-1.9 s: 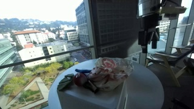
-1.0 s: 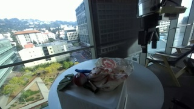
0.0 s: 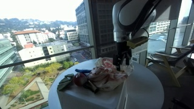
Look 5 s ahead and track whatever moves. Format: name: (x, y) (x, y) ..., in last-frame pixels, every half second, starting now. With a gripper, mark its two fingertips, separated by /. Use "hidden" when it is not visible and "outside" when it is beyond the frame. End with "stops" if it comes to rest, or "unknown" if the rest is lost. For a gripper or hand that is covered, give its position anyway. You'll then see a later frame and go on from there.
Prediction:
white and red patterned cloth: (107, 79) (107, 79) (107, 79) (107, 78) (106, 76) (104, 66) (109, 47) (116, 48) (116, 56) (116, 63) (114, 66)
blue sponge: (84, 72) (84, 72) (84, 72) (84, 72) (84, 72) (87, 73) stops
gripper: (127, 65)/(119, 71) (118, 70)/(112, 77) (112, 73)/(107, 81) (111, 77)/(108, 82) (111, 78)/(111, 79) (108, 63)/(107, 64) (112, 45)/(110, 45) (118, 46)/(116, 46) (118, 54)/(116, 55) (117, 60)/(116, 60) (114, 65)/(113, 65)

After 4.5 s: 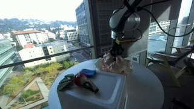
white and red patterned cloth: (116, 64) (114, 66) (113, 68) (112, 67) (111, 66) (112, 67) stops
gripper: (117, 60)/(115, 61) (114, 65)/(113, 66) (115, 67)/(113, 68) (114, 66)/(113, 67) (112, 64)/(111, 65) (115, 67)/(113, 67) (116, 68)/(113, 69) (113, 63)/(105, 66) (106, 65)/(98, 69) (97, 69)/(89, 76) (93, 65)/(85, 75)

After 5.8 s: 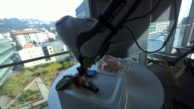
blue sponge: (88, 73) (88, 73) (88, 73) (88, 72) (87, 70) (87, 67) (88, 65) (96, 61) (104, 57) (109, 55) (109, 57)
gripper: (94, 64)/(87, 74) (97, 65)/(90, 74) (97, 67)/(91, 76) (96, 69)/(91, 78) (93, 72)/(90, 77) (92, 73)/(91, 75) (95, 69)/(93, 71) (102, 60)/(100, 62) (110, 59)/(108, 59) (111, 59)/(109, 59) (110, 63)/(108, 63)

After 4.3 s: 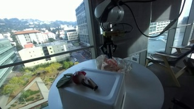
blue sponge: (109, 54) (109, 56) (109, 58) hidden hidden hidden hidden hidden hidden hidden hidden
gripper: (111, 59)/(109, 59) (110, 62)/(108, 62) (110, 63)/(108, 63) (112, 61)/(107, 61) (112, 60)/(102, 61) (104, 64)/(93, 68) (94, 66)/(85, 73) (87, 64)/(79, 72) (87, 69)/(79, 78) (84, 73)/(77, 82) (84, 79)/(80, 85)

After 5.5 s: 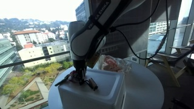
plush radish with green leaves: (68, 78) (68, 78) (68, 77) (69, 77) (69, 77) (69, 77) (69, 76) (71, 71) (78, 55) (98, 47) (111, 51)
gripper: (83, 81)/(81, 83) (85, 79)/(80, 86) (81, 78)/(76, 88) (80, 71)/(77, 81) (80, 70)/(77, 80) (75, 68)/(72, 78) (73, 72)/(70, 78) (71, 70)/(70, 72) (81, 49)/(79, 50) (103, 41)/(102, 42) (117, 48)/(115, 49)

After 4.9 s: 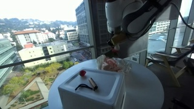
plush radish with green leaves: (111, 50) (112, 58) (108, 59) (109, 61) (111, 64) (111, 66) stops
gripper: (116, 47)/(114, 48) (116, 53)/(114, 53) (111, 54)/(109, 54) (112, 57)/(110, 57) (114, 62)/(112, 62) (115, 63)/(110, 65) (112, 56)/(104, 60) (99, 57)/(90, 63) (93, 64)/(85, 71) (92, 69)/(87, 76) (91, 71)/(86, 78)

